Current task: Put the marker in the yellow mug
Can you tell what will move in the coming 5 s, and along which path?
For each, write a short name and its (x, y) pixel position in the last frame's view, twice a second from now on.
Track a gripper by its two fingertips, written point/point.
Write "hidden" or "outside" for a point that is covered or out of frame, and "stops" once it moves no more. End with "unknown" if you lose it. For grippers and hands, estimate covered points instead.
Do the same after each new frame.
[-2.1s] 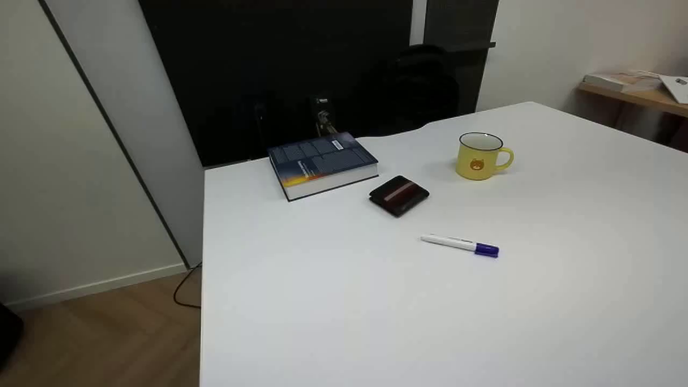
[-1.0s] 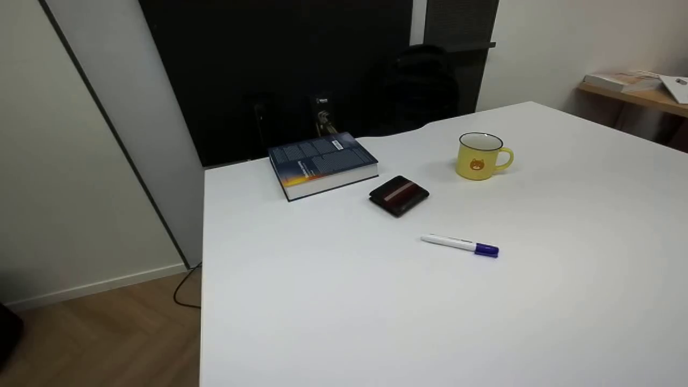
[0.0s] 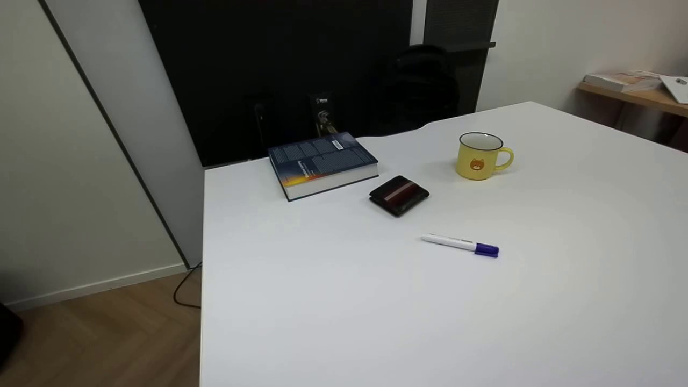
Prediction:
gripper: outside outside outside outside outside outside (580, 3)/(564, 13) (578, 40)/(562, 49) (564, 86)/(552, 93) (560, 122)/(552, 132) (554, 131)/(552, 147)

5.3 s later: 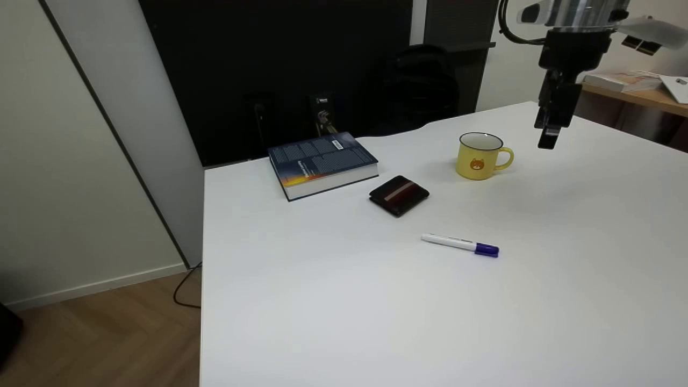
gripper: (539, 128)/(544, 146) (505, 128)/(514, 149) (492, 129)/(497, 151) (493, 132)/(497, 154) (495, 133)/(499, 156) (486, 144)/(488, 168) (453, 170)/(455, 197) (436, 201)/(439, 233) (445, 213)/(448, 244) (442, 216)/(443, 248) (439, 220)/(439, 252)

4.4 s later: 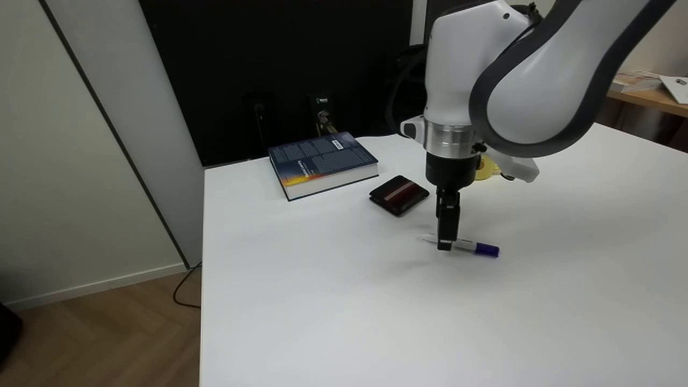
white marker with purple cap: (459, 245) (459, 245) (460, 244) (464, 241) (466, 227) (466, 198) (459, 162) (443, 130) (449, 109) (465, 102) (461, 97)
gripper: (443, 215)/(444, 247) (440, 219)/(439, 251) (438, 226)/(437, 252) (437, 235)/(437, 244) (447, 228)/(447, 233) (448, 197)/(447, 201) (440, 158)/(439, 163) (422, 120)/(419, 125) (435, 95)/(431, 99) (456, 86)/(452, 89) (449, 74)/(444, 77)

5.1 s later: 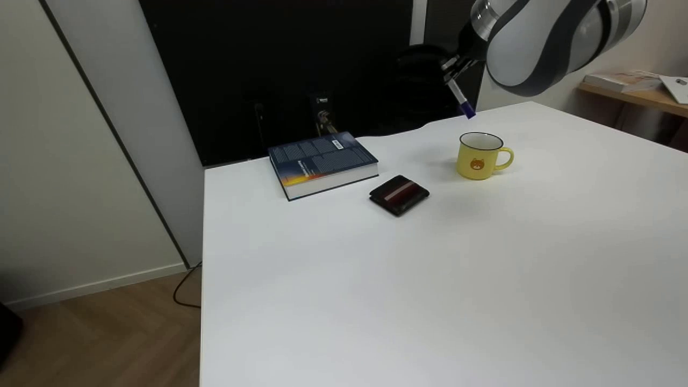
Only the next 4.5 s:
white marker with purple cap: (459, 96) (472, 114) (484, 120) (489, 126) (487, 129) (487, 138) (487, 146) stops
gripper: (449, 77)/(443, 81) (461, 98)/(455, 102) (471, 103)/(466, 107) (477, 108)/(472, 112) (477, 113)/(471, 117) (484, 110)/(478, 114) (494, 115)/(479, 124) (503, 115)/(472, 134) (477, 120)/(448, 139) (484, 135)/(455, 148)

